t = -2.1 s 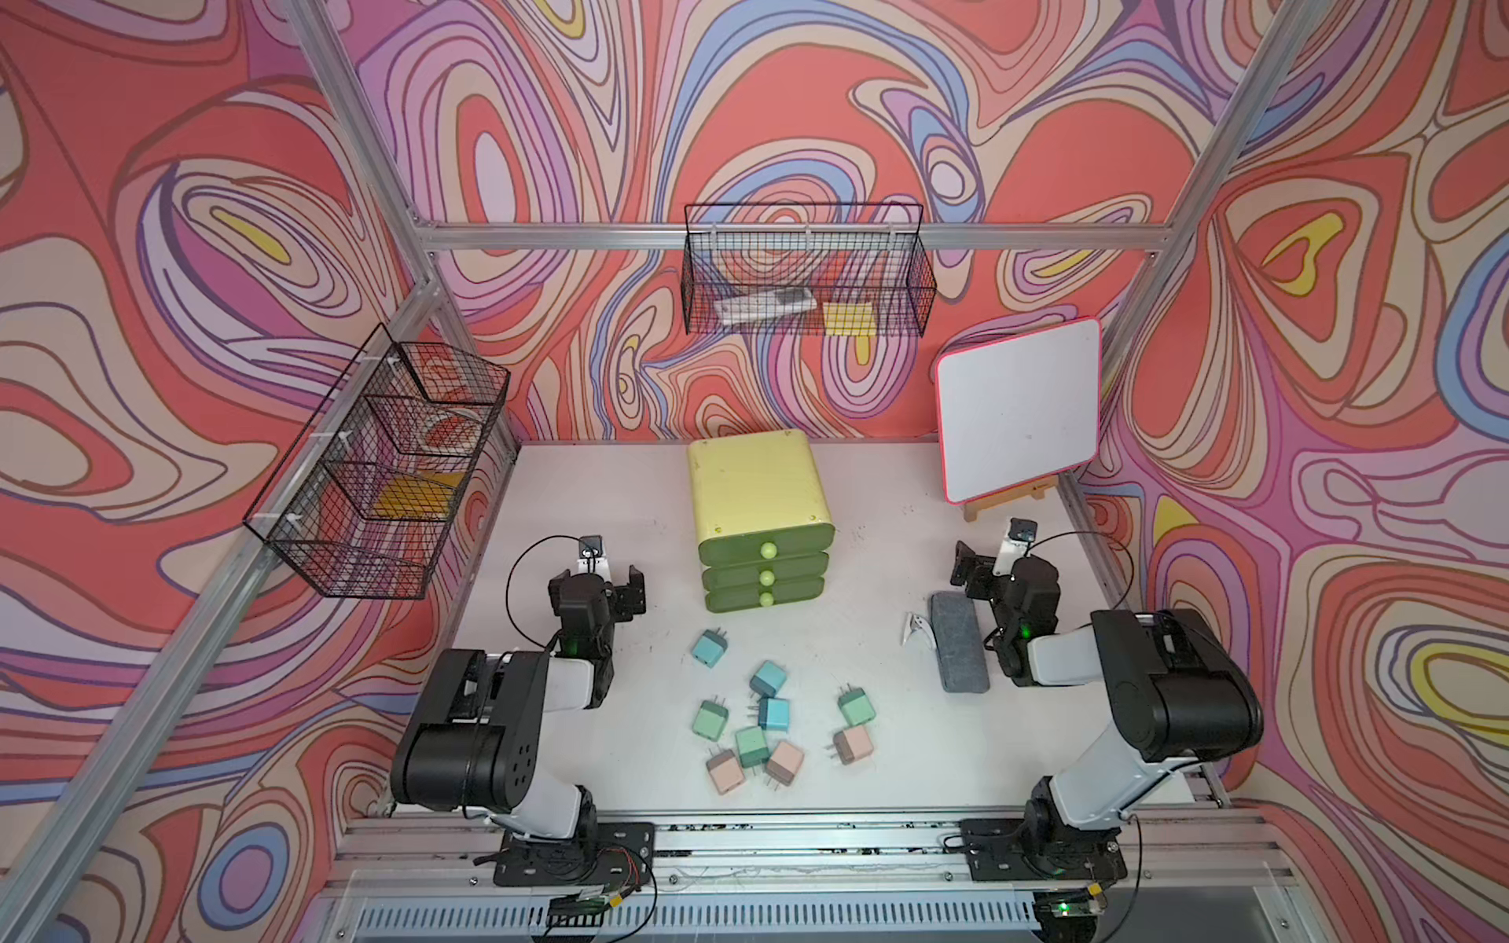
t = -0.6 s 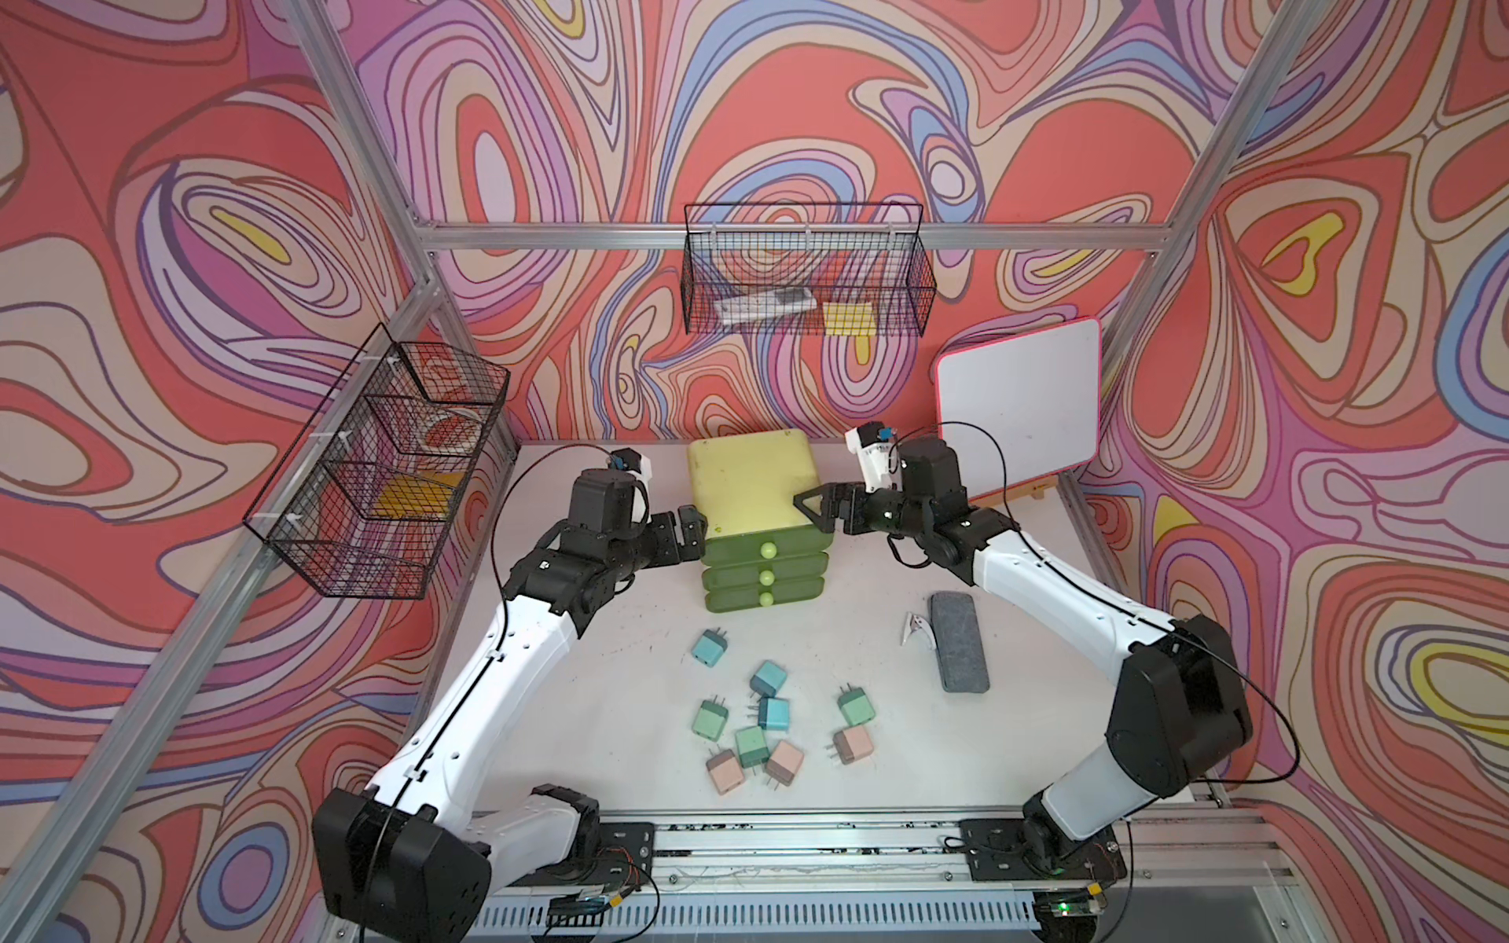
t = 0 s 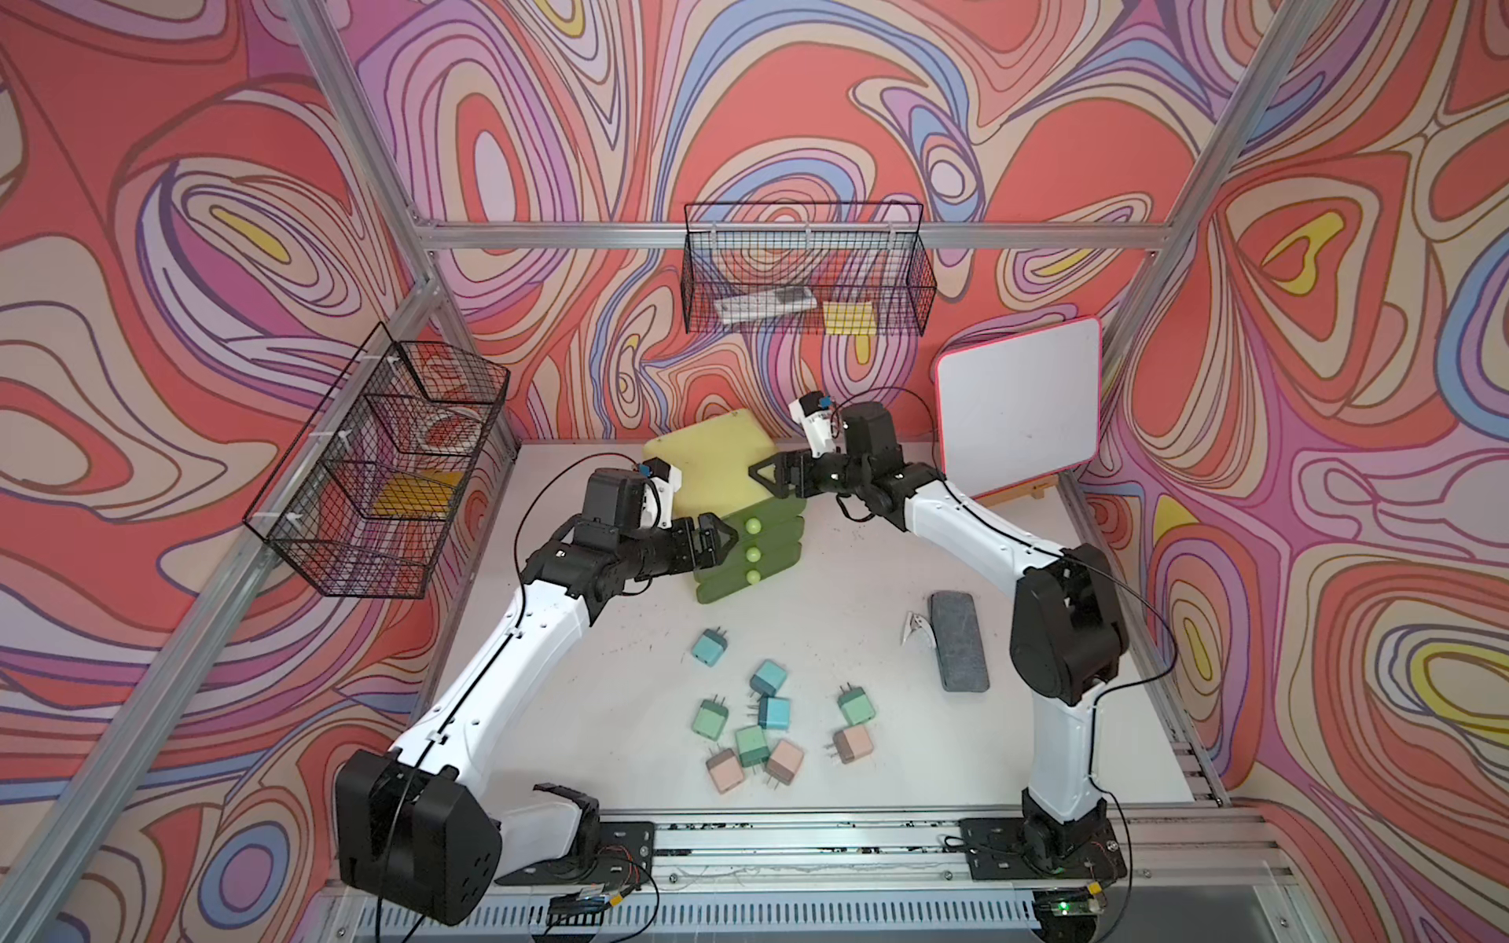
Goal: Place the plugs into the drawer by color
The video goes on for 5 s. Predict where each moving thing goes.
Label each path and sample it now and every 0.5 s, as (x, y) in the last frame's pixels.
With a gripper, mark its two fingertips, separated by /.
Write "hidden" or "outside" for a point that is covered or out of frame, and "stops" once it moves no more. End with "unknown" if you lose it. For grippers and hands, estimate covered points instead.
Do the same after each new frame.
yellow-green drawer cabinet: (726, 500) (712, 495) (712, 495) (698, 481) stops
green drawer with knob: (740, 507) (729, 502) (729, 502) (717, 483) stops
robot's left gripper: (691, 548)/(737, 537) (615, 491)/(661, 465) (646, 488)/(683, 463) (643, 500)/(681, 478) (639, 476)/(671, 455) (633, 482)/(666, 462) stops
robot's right gripper: (751, 473)/(783, 466) (772, 470)/(811, 464) (749, 505)/(780, 509) (734, 482)/(755, 480) (748, 518)/(765, 506) (729, 506)/(748, 491) (722, 498)/(737, 486) (725, 501)/(734, 494) (724, 505)/(744, 490) (723, 493)/(740, 481) (723, 491)/(736, 482)

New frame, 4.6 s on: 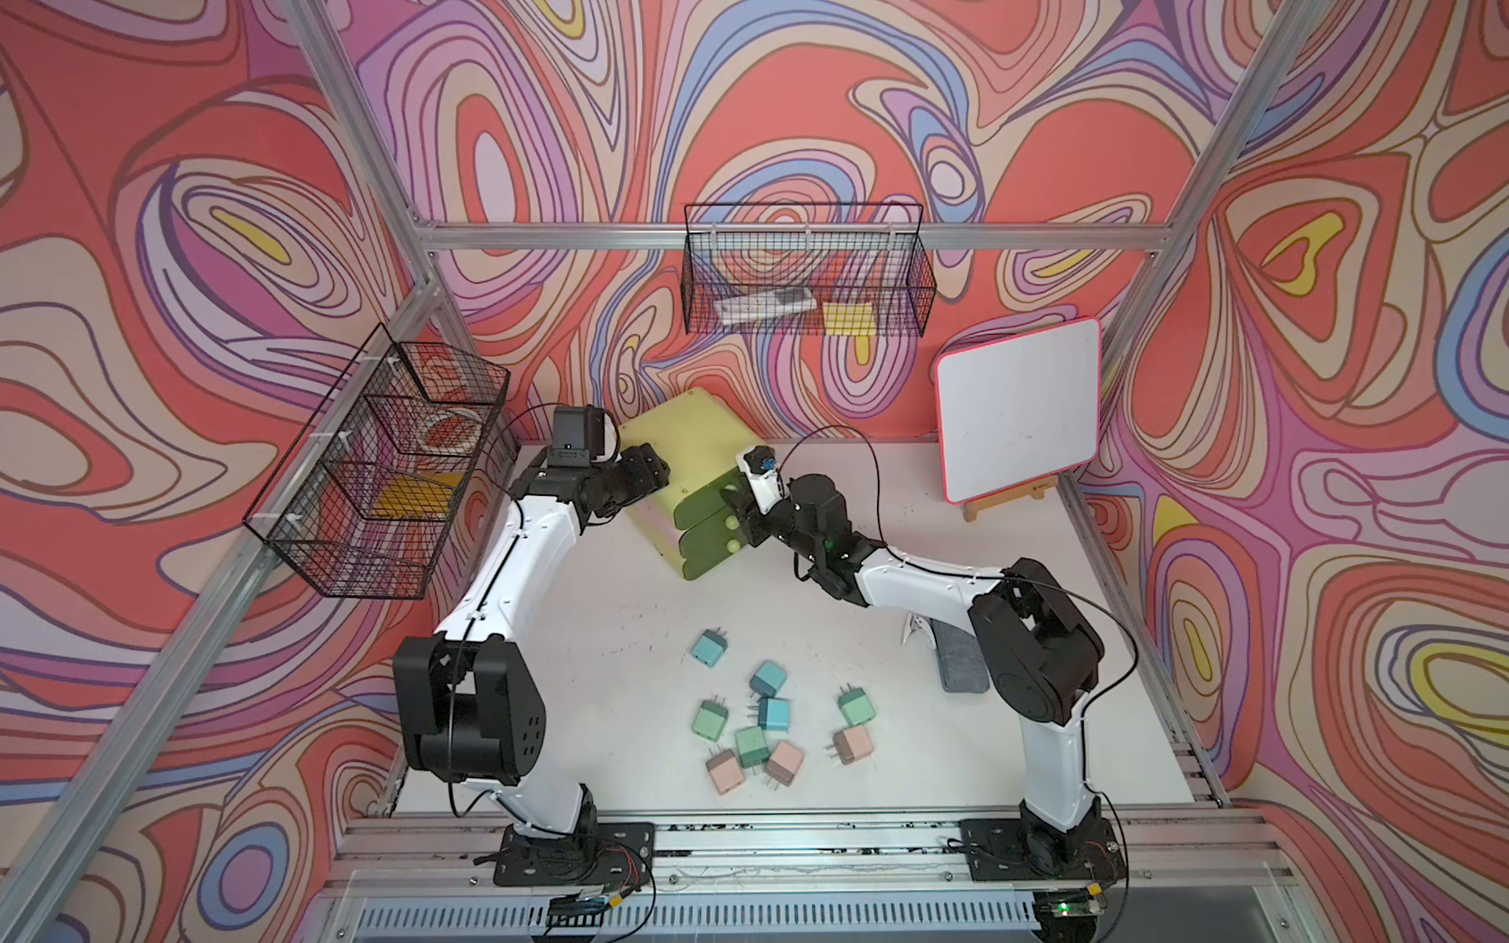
green drawer with knob: (717, 483) (717, 483) (717, 483) (719, 487) (717, 484) (718, 484) (719, 485) (725, 493) (737, 504) stops
robot's right gripper: (723, 492)/(738, 480) (723, 492)/(737, 481) (724, 491)/(735, 482) (727, 490)/(735, 484) (725, 504)/(744, 490) (725, 501)/(742, 489) (723, 494)/(735, 485) (733, 502)/(743, 494) (762, 532)/(773, 524) (765, 539)/(780, 528) (740, 598)/(771, 575)

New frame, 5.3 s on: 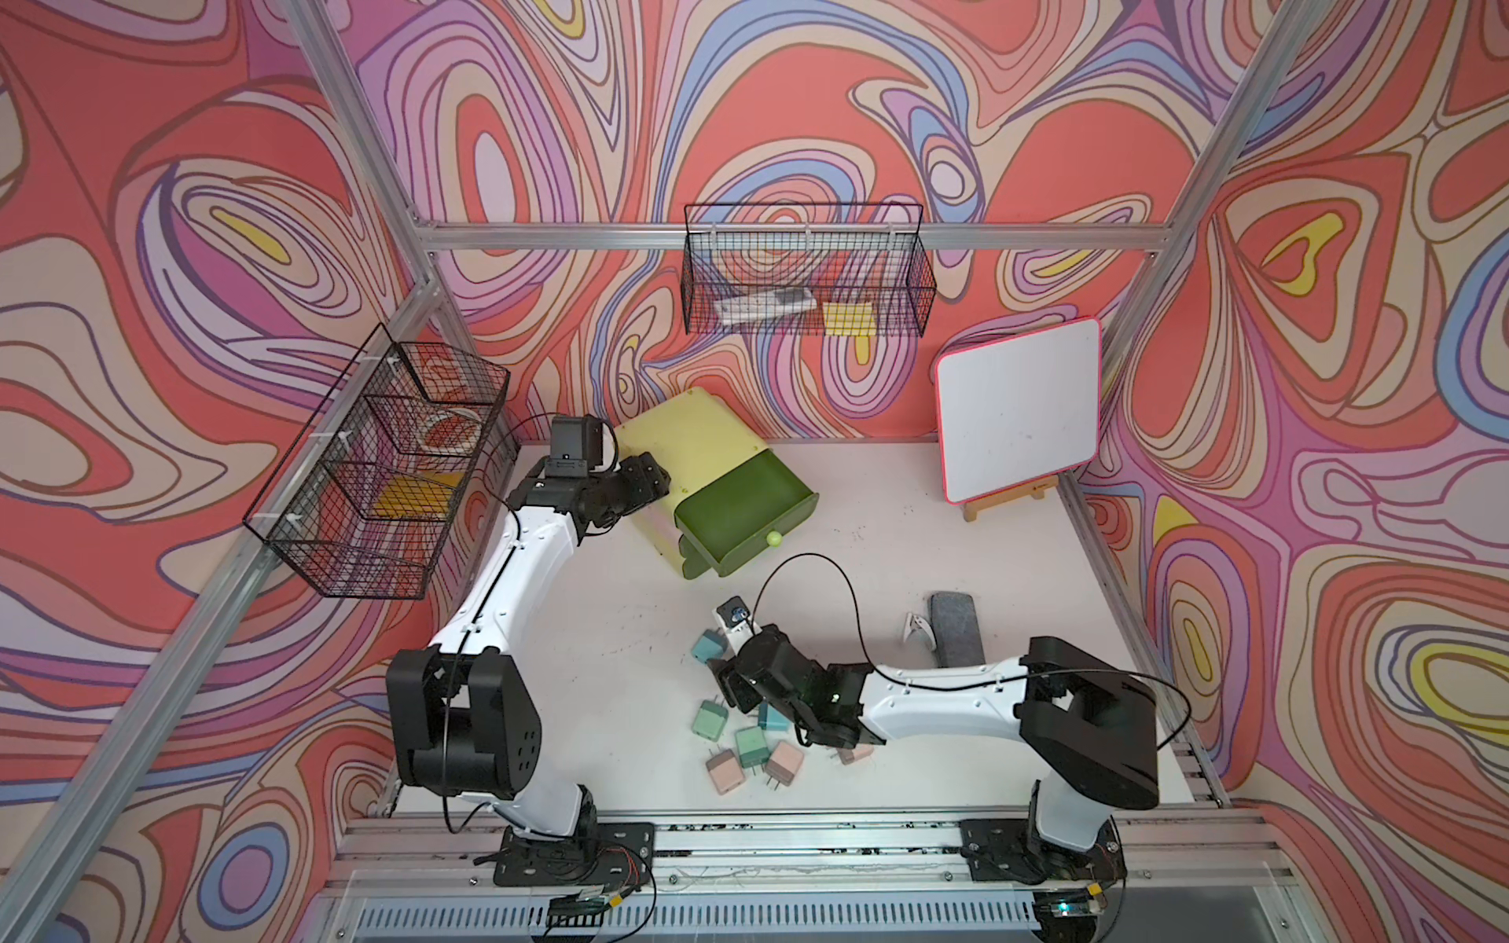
blue plug: (707, 646) hidden hidden hidden hidden hidden (681, 578) hidden hidden hidden (731, 528)
robot's right gripper: (711, 661)/(746, 635) (688, 644)/(736, 635) (679, 645)/(732, 637) (690, 641)/(733, 635) (690, 647)/(723, 638) (680, 681)/(710, 659) (659, 621)/(687, 590) (694, 509)/(718, 482) (702, 523)/(722, 498) (705, 520)/(726, 492) (726, 527)/(757, 493)

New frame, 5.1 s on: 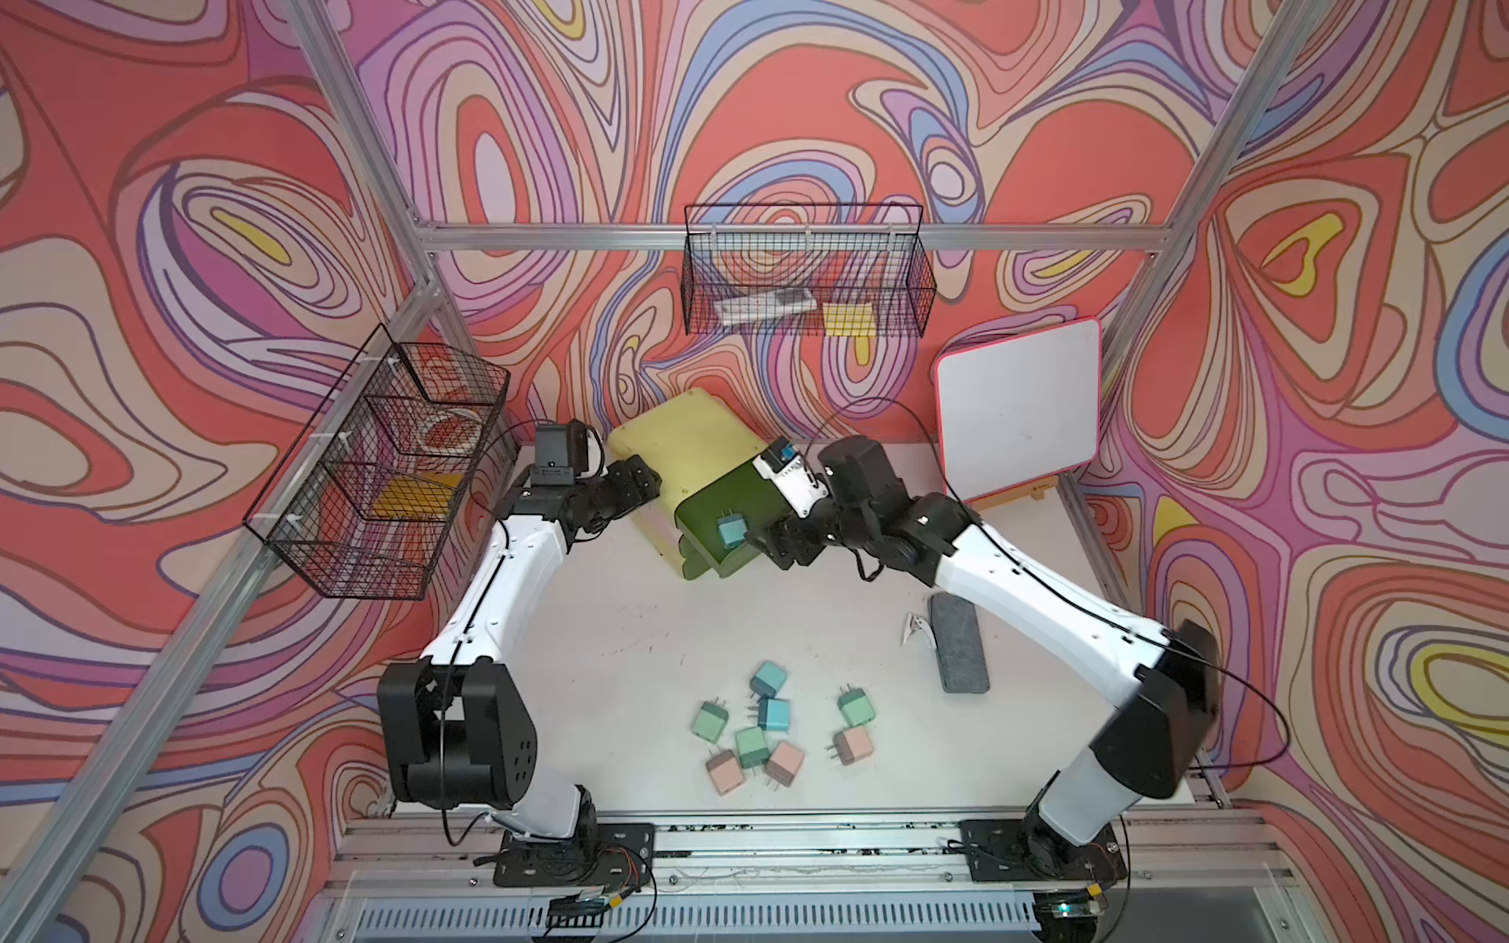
blue plug: (769, 679) (769, 679) (766, 675) (764, 672) hidden hidden hidden hidden hidden (745, 460) hidden
robot's right gripper: (749, 537)/(783, 504) (780, 686)/(804, 665) (761, 684)/(780, 669) (763, 664)/(793, 644) (764, 674)/(793, 652) (752, 697)/(780, 674) (743, 682)/(769, 654) (744, 678)/(768, 654) (753, 659)/(772, 642) (733, 481)/(755, 464) (749, 495)/(767, 481)

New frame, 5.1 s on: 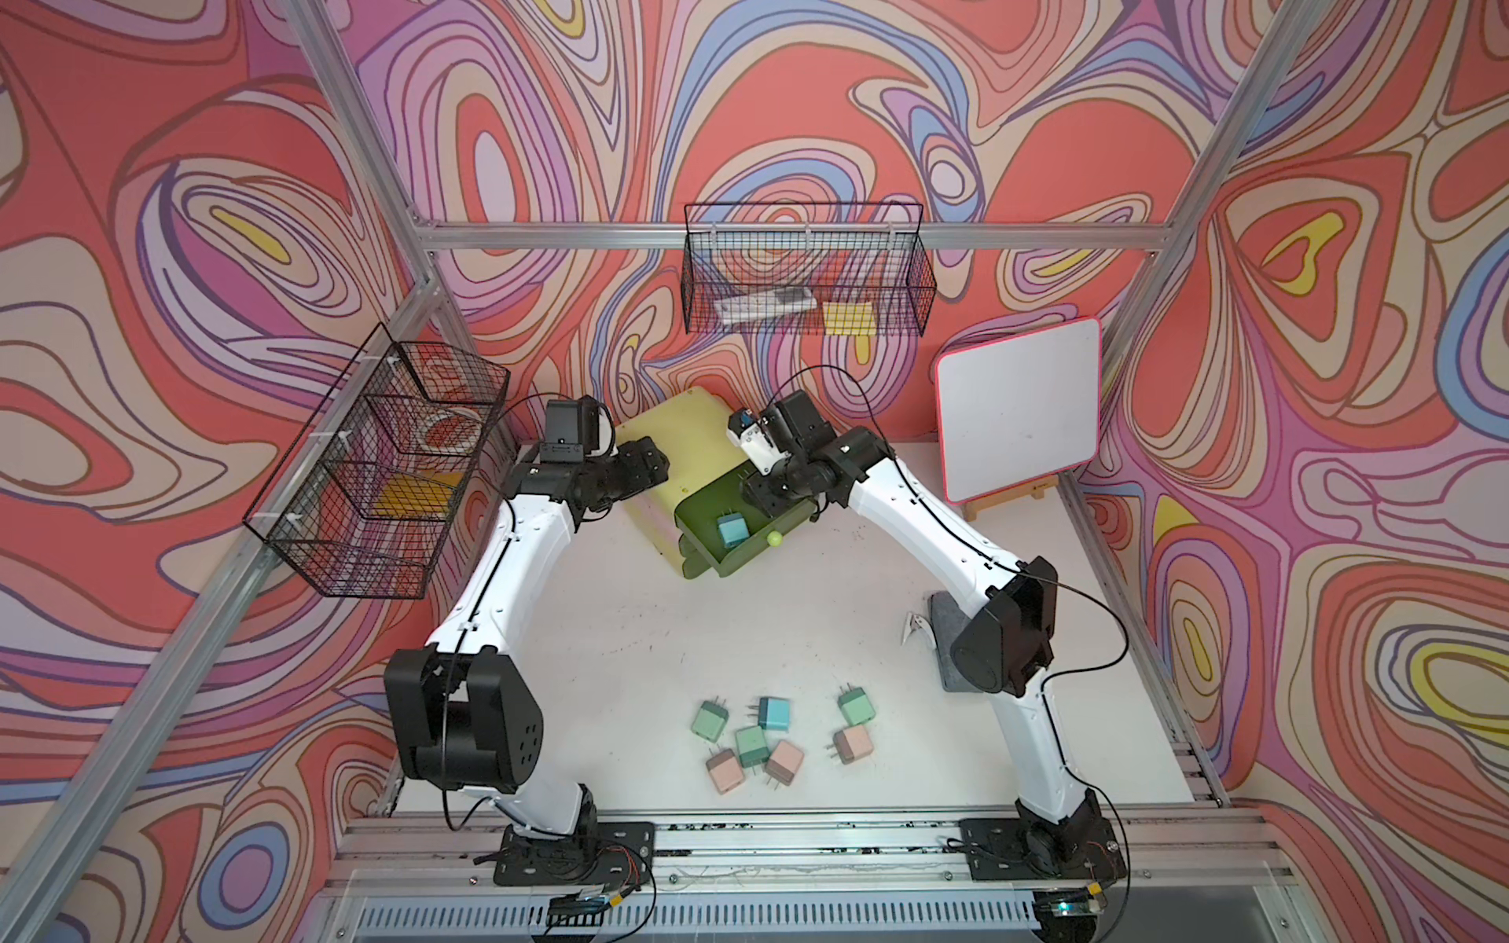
blue plug: (773, 712) (773, 712) (773, 712) (773, 712) (773, 712) (773, 712) (765, 679) (746, 587) (719, 512) hidden hidden
robot's right gripper: (748, 497)/(767, 482) (743, 509)/(762, 495) (733, 493)/(764, 471) (754, 555)/(784, 528) (778, 714)/(797, 682) (765, 733)/(784, 700) (771, 722)/(784, 699) (742, 583)/(762, 563) (716, 526)/(737, 510) (707, 514)/(727, 500) (698, 516)/(718, 502)

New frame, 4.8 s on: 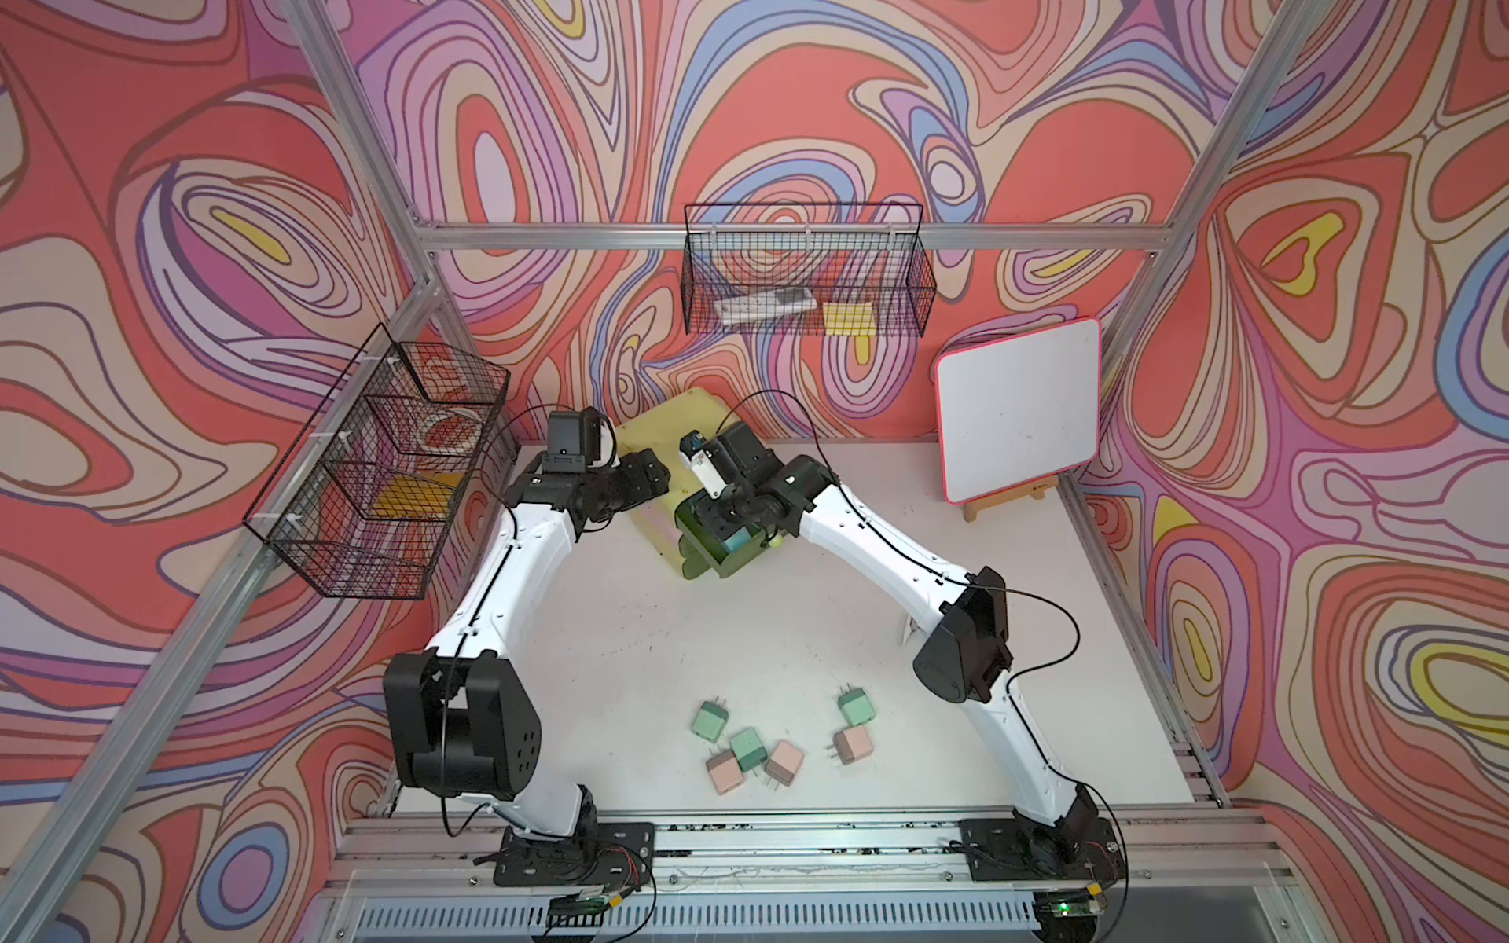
green drawer with knob: (745, 512) (745, 512) (745, 512) (745, 512) (739, 506) (721, 490) (712, 481) stops
blue plug: (733, 535) (733, 535) (733, 535) (733, 535) (727, 528) (710, 509) hidden hidden hidden hidden hidden
robot's left gripper: (628, 492)/(668, 473) (623, 489)/(664, 471) (598, 456)/(642, 438) (612, 454)/(654, 437) (616, 461)/(656, 445) (617, 465)/(656, 448) (619, 467)/(658, 450) (618, 476)/(658, 458) (625, 484)/(662, 463) stops
robot's right gripper: (700, 516)/(720, 501) (695, 525)/(722, 503) (719, 502)/(753, 475) (767, 569)/(798, 542) (745, 547)/(776, 521) (716, 521)/(747, 496) (696, 501)/(728, 481) (726, 526)/(752, 516) (732, 521)/(746, 521) (727, 518)/(736, 520) (724, 518)/(730, 520)

